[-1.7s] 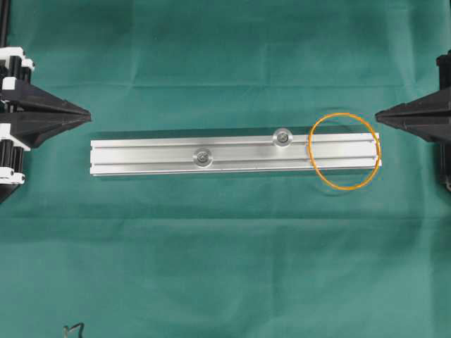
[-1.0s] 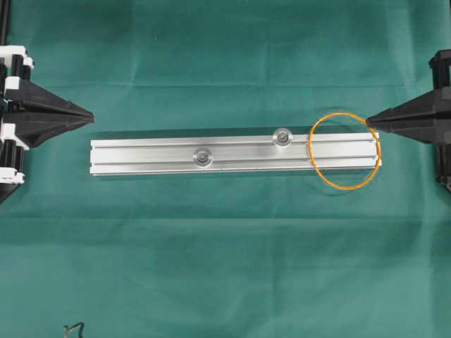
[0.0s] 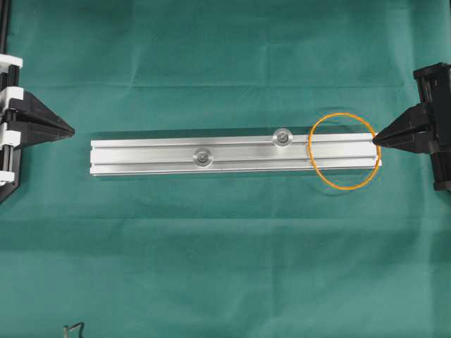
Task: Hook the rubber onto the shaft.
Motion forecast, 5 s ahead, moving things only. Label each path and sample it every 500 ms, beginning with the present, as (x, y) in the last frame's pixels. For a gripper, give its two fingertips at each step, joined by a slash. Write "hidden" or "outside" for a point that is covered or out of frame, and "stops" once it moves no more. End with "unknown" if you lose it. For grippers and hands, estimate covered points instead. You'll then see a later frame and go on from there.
robot's right gripper: (379, 145)/(379, 144) (402, 146)/(402, 145) (426, 146)/(426, 145) (427, 148)/(427, 146) (426, 170)/(428, 118) (426, 170)/(428, 118) (418, 170)/(422, 117) (380, 171)/(384, 118) (370, 171)/(373, 118) (370, 171)/(373, 119) (365, 173)/(368, 121)

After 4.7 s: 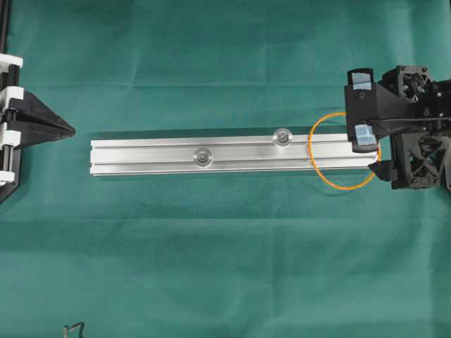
orange rubber ring: (345, 151) (345, 151) (345, 151) (345, 151) (345, 151) (345, 151) (345, 151) (343, 151) (346, 152) (351, 150) (353, 143)
robot's right gripper: (370, 171)/(373, 119) (362, 180)/(365, 129) (352, 195)/(353, 146) (348, 211)/(347, 164) (348, 214)/(347, 169) (347, 214)/(346, 170) (346, 202)/(346, 182) (346, 193)/(346, 190) (351, 192)/(351, 188) (362, 184)/(362, 181) (368, 173)/(368, 169)

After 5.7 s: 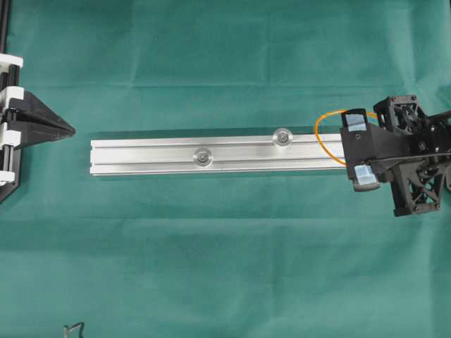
orange rubber ring: (354, 142) (345, 138) (317, 139) (294, 138) (288, 139) (285, 142) (285, 141) (284, 142) (284, 144) (283, 147) (283, 156)
robot's right gripper: (367, 171)/(367, 168) (358, 168)/(358, 165) (324, 168)/(324, 164) (300, 167)/(300, 163) (298, 167)/(298, 164) (293, 169)/(293, 166) (293, 170)/(293, 166) (293, 170)/(293, 166) (293, 170)/(293, 166) (292, 174)/(292, 170) (294, 185)/(293, 182)

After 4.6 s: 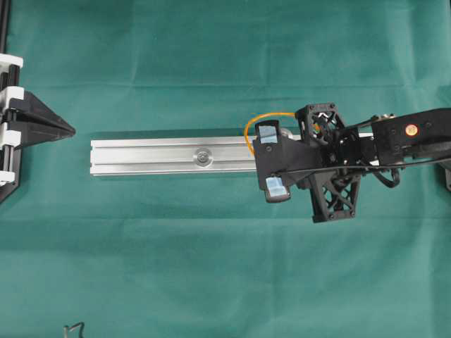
orange rubber ring: (283, 147) (284, 159) (286, 168) (289, 175) (290, 181) (288, 178) (282, 175) (273, 170) (264, 162) (257, 156) (250, 151)
robot's right gripper: (292, 176)/(292, 172) (294, 187)/(294, 184) (296, 198)/(296, 194) (295, 210)/(295, 207) (296, 226)/(296, 222) (291, 227)/(291, 224) (273, 218)/(275, 216) (251, 215)/(253, 212) (236, 195)/(238, 193) (218, 185)/(220, 183) (206, 173)/(209, 171)

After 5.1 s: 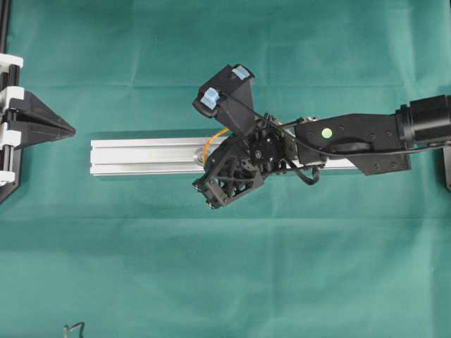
orange rubber ring: (249, 151) (245, 149) (242, 147) (241, 147) (240, 146) (240, 146) (240, 146) (240, 146) (240, 147) stops
robot's right gripper: (204, 170)/(206, 169) (194, 166)/(197, 164) (189, 162)/(192, 161) (187, 160)/(190, 158) (183, 159)/(186, 158) (184, 161)/(187, 160) (181, 163)/(184, 162) (180, 164)/(183, 163) (180, 168)/(183, 167) (182, 175)/(185, 174) (194, 181)/(196, 180)

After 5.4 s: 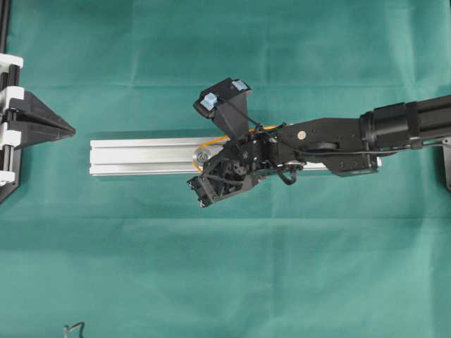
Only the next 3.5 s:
robot's right gripper: (206, 181)/(208, 180) (214, 178)/(216, 177) (226, 177)/(229, 175) (229, 176)/(231, 175) (223, 179)/(237, 171) (216, 184)/(249, 166) (208, 174)/(242, 155) (202, 156)/(237, 134)

